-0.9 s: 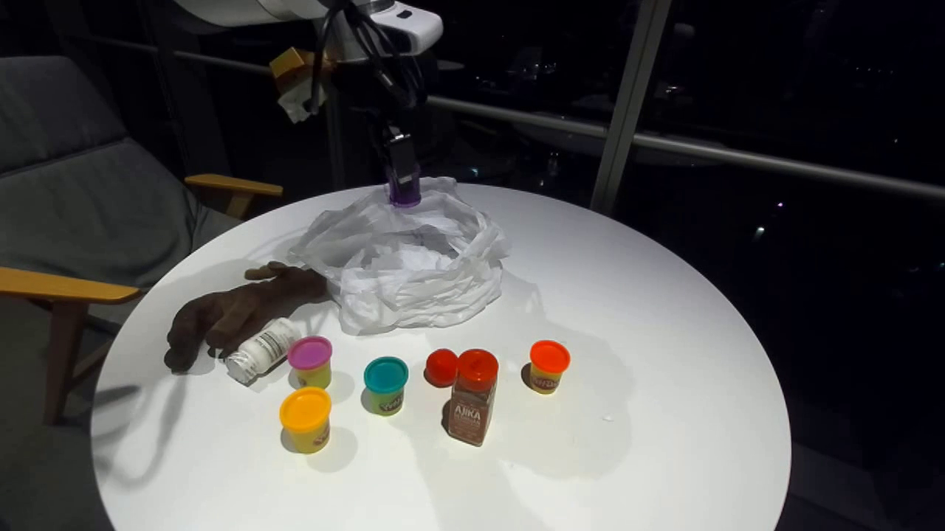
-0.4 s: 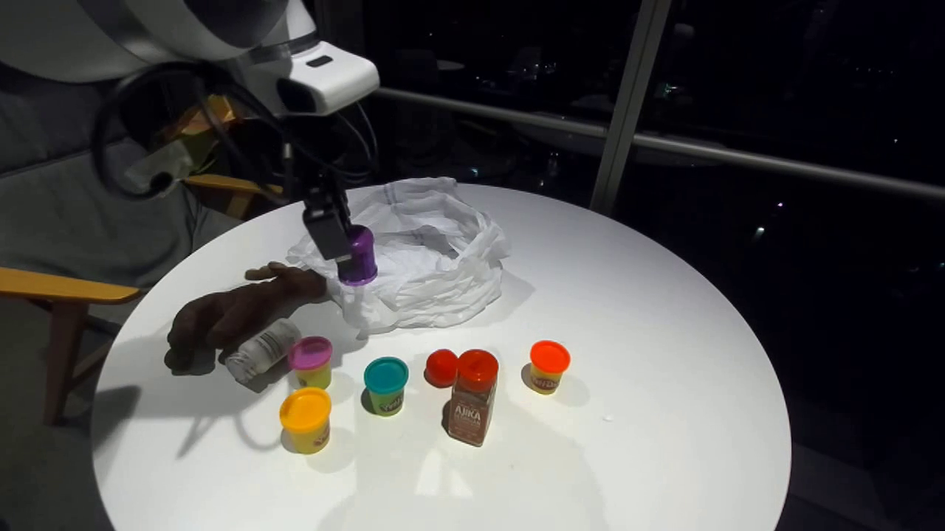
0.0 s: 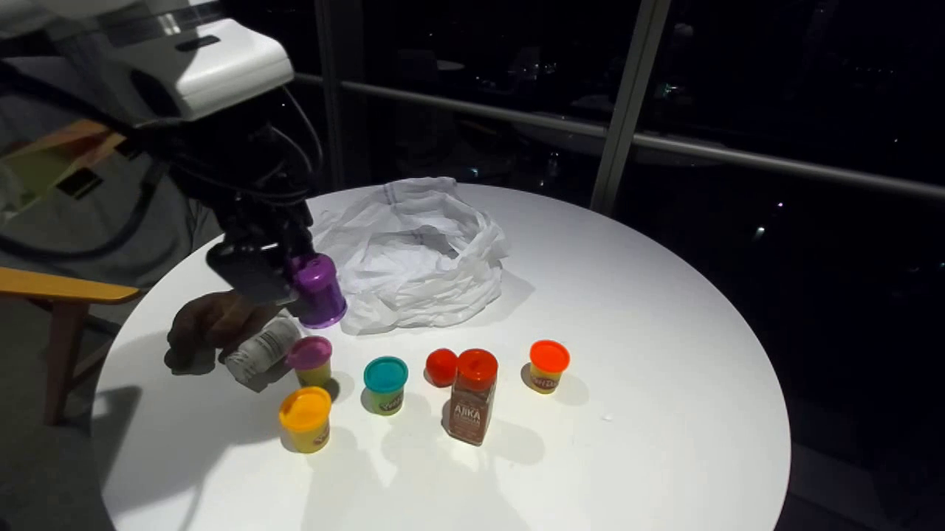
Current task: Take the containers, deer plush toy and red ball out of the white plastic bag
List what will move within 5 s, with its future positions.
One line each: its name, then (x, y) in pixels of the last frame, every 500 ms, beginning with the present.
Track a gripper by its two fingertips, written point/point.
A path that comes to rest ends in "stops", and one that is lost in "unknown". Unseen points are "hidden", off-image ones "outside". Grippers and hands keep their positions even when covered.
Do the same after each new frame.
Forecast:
purple plastic container: (316, 291) (342, 337) (405, 413) (422, 465) (475, 481) (496, 461) (489, 472) (483, 481) stops
gripper: (307, 309)/(315, 277) (333, 357)/(344, 317) (390, 438)/(402, 390) (405, 495)/(416, 440) (463, 506)/(470, 449) (485, 492)/(487, 441) (478, 522)/(476, 475) (474, 518)/(469, 454) (464, 523)/(463, 426) (446, 372)/(425, 296) (321, 218)/(291, 165)

